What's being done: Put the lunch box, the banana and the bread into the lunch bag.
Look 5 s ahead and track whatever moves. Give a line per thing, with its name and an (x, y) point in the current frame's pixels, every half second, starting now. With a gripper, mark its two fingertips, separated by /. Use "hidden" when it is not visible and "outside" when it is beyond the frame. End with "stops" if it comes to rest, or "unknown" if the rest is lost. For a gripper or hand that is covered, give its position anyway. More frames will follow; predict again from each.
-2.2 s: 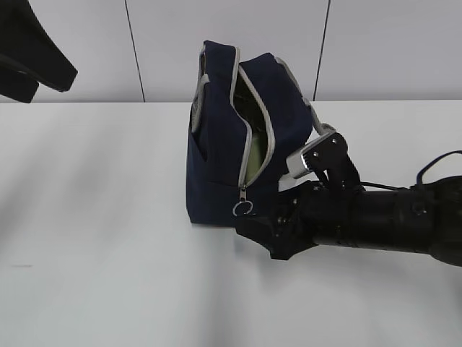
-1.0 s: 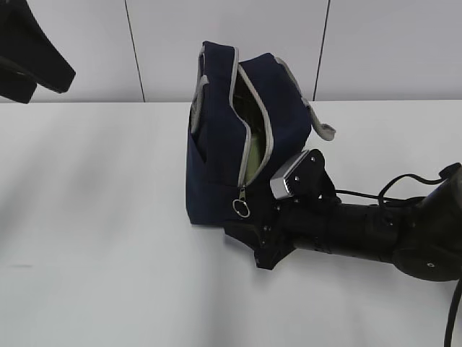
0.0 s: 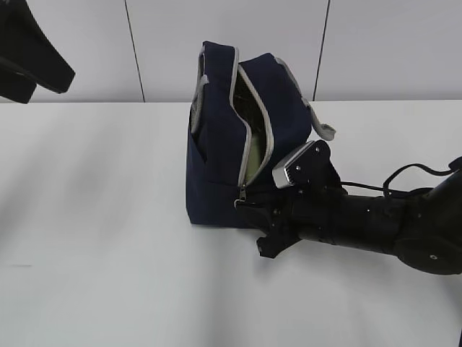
navy lunch bag: (243, 136) (243, 136) (243, 136) (243, 136) (245, 137) (245, 139) (239, 142) (232, 138) stops
robot's left gripper: (52, 100)/(86, 86) (52, 100)/(86, 86) (52, 100)/(86, 86) (52, 100)/(86, 86) (52, 100)/(86, 86) (53, 99)/(87, 86) (55, 99)/(88, 85) (65, 82)/(96, 70) (115, 84)/(139, 77) (164, 113)/(181, 110) (179, 113)/(195, 111)
robot's right gripper: (233, 219)/(240, 211) (239, 218)/(240, 216) (240, 217)/(240, 217) (239, 224)/(240, 224) (241, 193)/(241, 193) (234, 189)/(234, 189) (221, 159)/(221, 158) (207, 121)/(207, 121) (202, 93)/(203, 93) (208, 83)/(208, 83) (210, 62)/(211, 62)

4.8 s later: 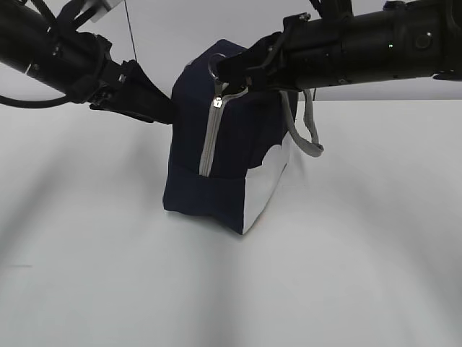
navy lunch bag: (230, 136) (229, 136) (229, 136) (231, 139) (231, 142) (229, 144) (228, 147) (226, 150) (224, 153) (222, 157) (220, 157)
robot's left gripper: (172, 119)/(189, 117) (182, 105)/(196, 103) (186, 108)/(198, 107) (204, 114)/(206, 114) (206, 121)/(207, 121) (204, 132)/(204, 132) (201, 141)/(201, 141) (197, 148)/(197, 148) (190, 158)/(190, 158) (189, 159)/(189, 159) (175, 108)/(187, 101)
robot's right gripper: (213, 72)/(213, 72) (209, 63)/(209, 63) (208, 62)/(208, 62) (209, 61)/(209, 61) (214, 42)/(214, 41) (211, 37)/(211, 37) (226, 29)/(226, 29) (217, 36)/(217, 36) (216, 44)/(216, 44) (226, 54)/(226, 54) (221, 56)/(221, 56)

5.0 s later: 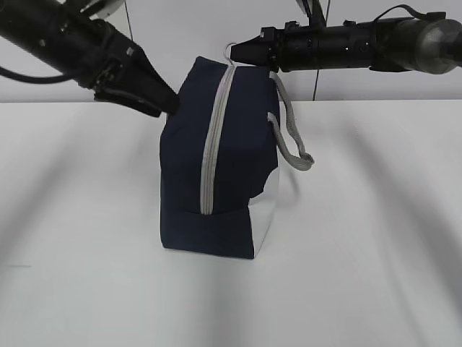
navy lunch bag: (220, 157) (219, 158) (219, 158) (219, 158) (219, 159) (219, 160) (218, 158) (217, 155) (216, 151) stops
robot's left gripper: (177, 115)/(188, 110) (168, 55)/(185, 44) (186, 66)/(202, 55) (198, 74)/(212, 61) (204, 73)/(217, 59) (213, 79)/(224, 69) (217, 76)/(218, 75) (219, 80)/(220, 79) (216, 64)/(216, 64) (217, 66)/(217, 66) (216, 62)/(217, 61)
robot's right gripper: (221, 56)/(221, 56) (219, 57)/(219, 57) (219, 57)/(219, 57) (219, 57)/(219, 57) (219, 57)/(219, 57) (219, 57)/(219, 57) (219, 52)/(219, 52) (226, 46)/(226, 46) (230, 48)/(230, 49) (234, 68)/(235, 68) (236, 71)/(237, 71)

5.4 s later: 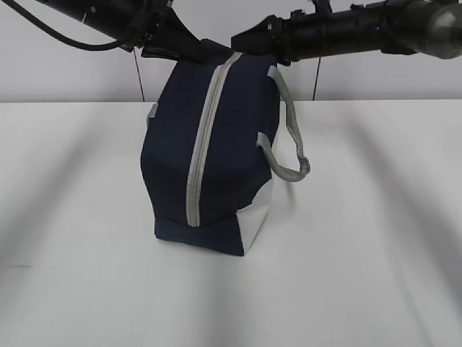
robot's left gripper: (216, 61)/(216, 61) (201, 66)/(203, 65) (170, 80)/(190, 61) (96, 21)/(126, 8) outside/(8, 70) outside stops
robot's right gripper: (222, 43)/(234, 49) outside outside outside/(267, 18) (337, 137)/(364, 135) (340, 168)/(369, 161) (328, 203)/(352, 196) (327, 205)/(349, 195) (319, 207)/(346, 187) (331, 201)/(361, 185) (326, 207)/(355, 193)

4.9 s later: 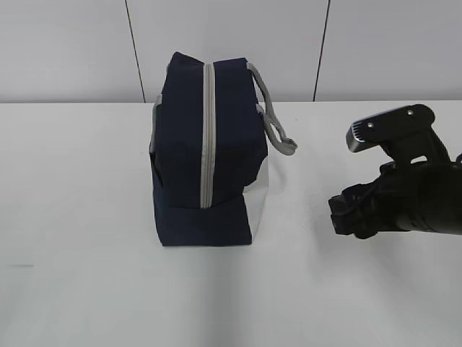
robot's right gripper: (327, 209)/(356, 195) (324, 208)/(354, 193) (323, 208)/(353, 195) (318, 212)/(347, 199) (336, 271)/(360, 243) outside outside stops

